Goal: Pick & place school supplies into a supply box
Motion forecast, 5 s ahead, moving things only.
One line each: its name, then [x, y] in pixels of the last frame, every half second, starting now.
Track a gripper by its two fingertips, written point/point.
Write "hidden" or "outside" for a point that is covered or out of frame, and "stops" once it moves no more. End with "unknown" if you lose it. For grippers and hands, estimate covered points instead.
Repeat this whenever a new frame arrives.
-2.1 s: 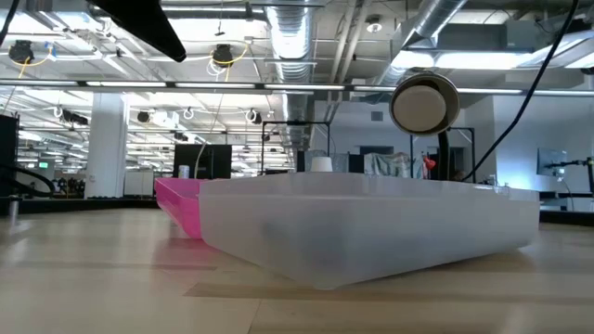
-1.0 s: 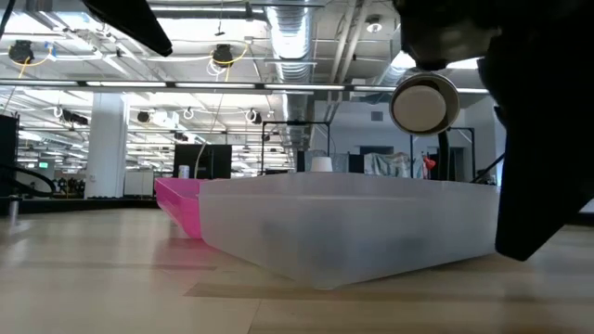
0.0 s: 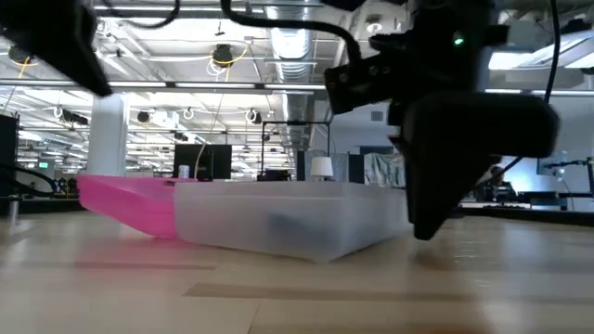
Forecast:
translucent supply box with pink lid: [251, 216] [220, 213] [211, 212] [211, 212] [213, 212] [219, 210] [229, 197] [216, 169] [212, 153] [219, 171] [227, 196]
robot's left gripper: [117, 87]/[113, 89] [63, 151]/[57, 155] [66, 181]/[62, 179] [70, 196]/[60, 196] [90, 209]/[82, 209] [112, 204]/[102, 204] [126, 189]/[115, 184] [138, 164]/[128, 153] [165, 124]/[156, 110] [186, 110]/[180, 95] [200, 145]/[196, 130]
robot's right gripper: [424, 235]/[418, 222] [392, 228]/[387, 218] [390, 231]/[381, 221] [396, 237]/[389, 227] [420, 240]/[418, 230] [411, 237]/[411, 227] [402, 233]/[401, 222] [382, 229]/[380, 219] [343, 224]/[345, 216] [329, 222]/[331, 215] [370, 194]/[369, 187]

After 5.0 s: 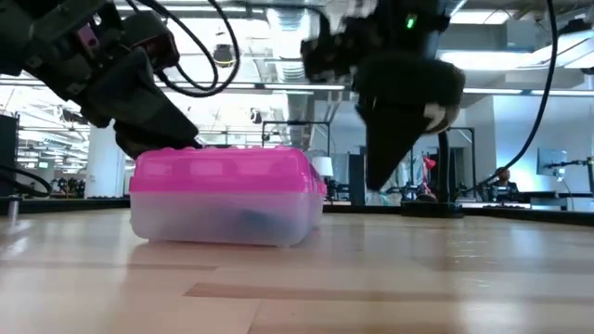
translucent supply box with pink lid: [227, 196] [227, 196] [229, 196] [232, 197] [240, 197] [250, 197] [255, 198] [257, 198] [261, 198] [269, 198] [271, 198]
robot's left gripper: [200, 145]/[196, 130] [214, 144]/[213, 131] [148, 192]/[145, 186] [160, 191]/[156, 180] [166, 188]/[162, 176] [171, 181]/[167, 168] [171, 181]/[168, 168] [171, 181]/[167, 168] [171, 181]/[167, 168] [177, 178]/[173, 166] [213, 132]/[213, 114]
robot's right gripper: [370, 194]/[369, 187] [290, 102]/[296, 107] [279, 138]/[284, 146] [285, 147]/[290, 152] [296, 156]/[301, 160] [299, 162]/[304, 164] [299, 163]/[303, 165] [304, 168]/[307, 169] [305, 169]/[308, 170] [310, 129]/[313, 133] [324, 49]/[327, 59]

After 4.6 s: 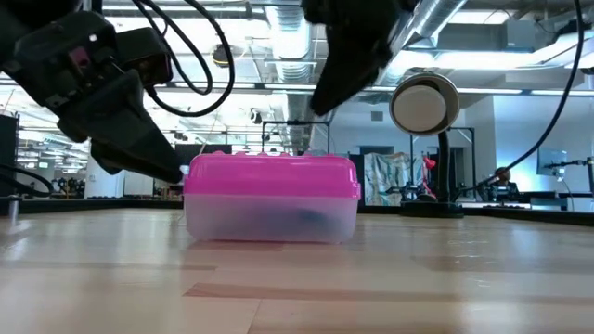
robot's left gripper: [181, 176]/[178, 164] [232, 93]/[234, 72] outside outside outside [161, 11]/outside [148, 14]/outside [154, 51]/[145, 34] [156, 79]/[148, 64] [153, 78]/[143, 63] [150, 74]/[138, 63]
robot's right gripper: [311, 113]/[315, 118] [328, 30]/[331, 41] outside outside outside [442, 27]/[436, 43] [453, 56]/[447, 71] [453, 88]/[450, 101] [453, 98]/[451, 111] [454, 100]/[451, 112] [462, 96]/[456, 108]

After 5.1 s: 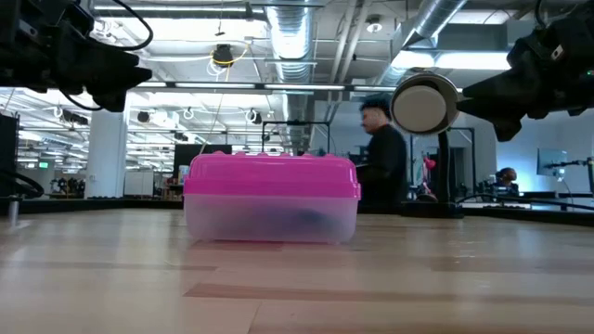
robot's left gripper: [150, 74]/[138, 63] [150, 74]/[138, 63] [145, 68]/[130, 65] [144, 67]/[128, 65] [141, 66]/[124, 64] [150, 70]/[137, 72] stops
robot's right gripper: [462, 96]/[456, 108] [462, 98]/[455, 106] [473, 96]/[462, 102] [478, 95]/[465, 102] [478, 96]/[465, 101] [473, 100]/[461, 103] [466, 103]/[457, 107] stops

